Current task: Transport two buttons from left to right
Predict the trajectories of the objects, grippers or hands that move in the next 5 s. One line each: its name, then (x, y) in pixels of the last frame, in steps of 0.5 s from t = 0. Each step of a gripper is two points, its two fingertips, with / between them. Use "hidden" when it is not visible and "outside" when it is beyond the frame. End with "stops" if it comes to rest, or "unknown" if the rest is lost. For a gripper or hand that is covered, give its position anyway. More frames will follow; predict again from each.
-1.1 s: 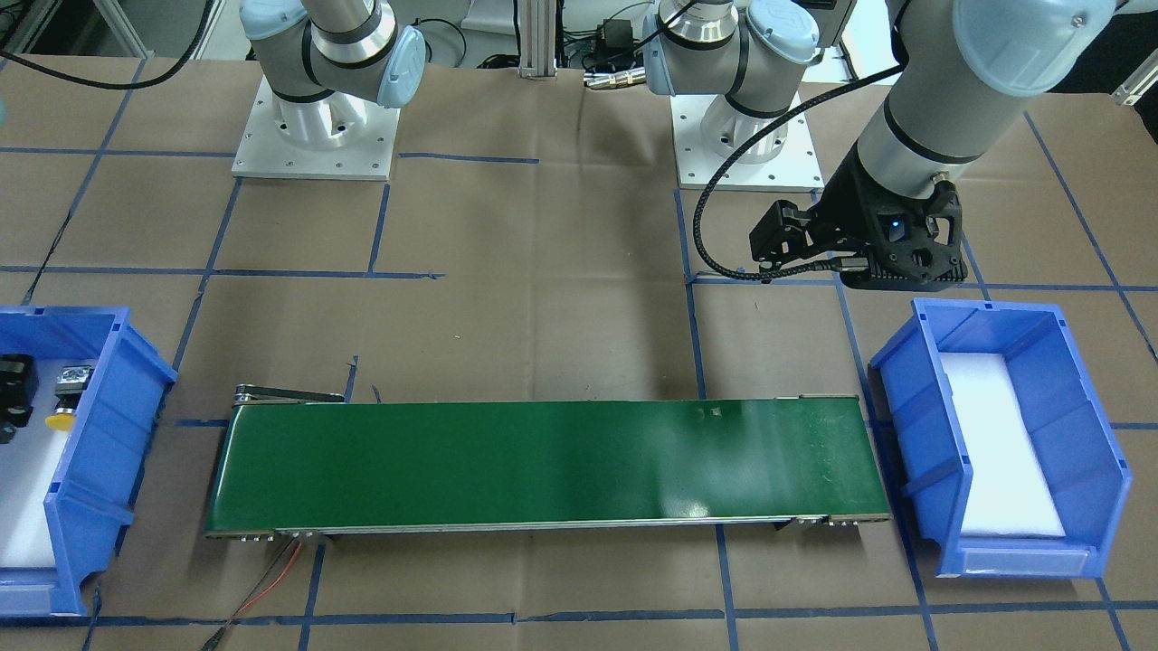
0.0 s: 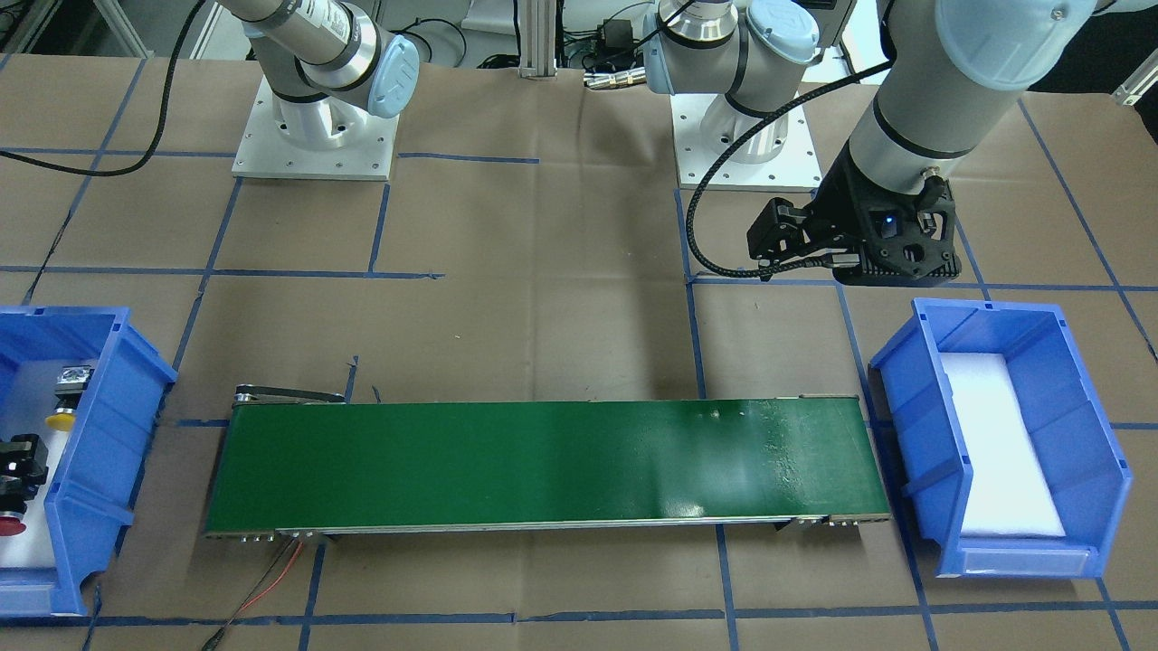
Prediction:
robot's left gripper: (847, 277)/(765, 275) (831, 267)/(747, 264) stops
robot's right gripper: (40, 475)/(3, 479) (50, 474)/(10, 478) (36, 469)/outside outside (127, 327)/(22, 318) (270, 248)/(179, 247) (313, 233)/(224, 232) stops

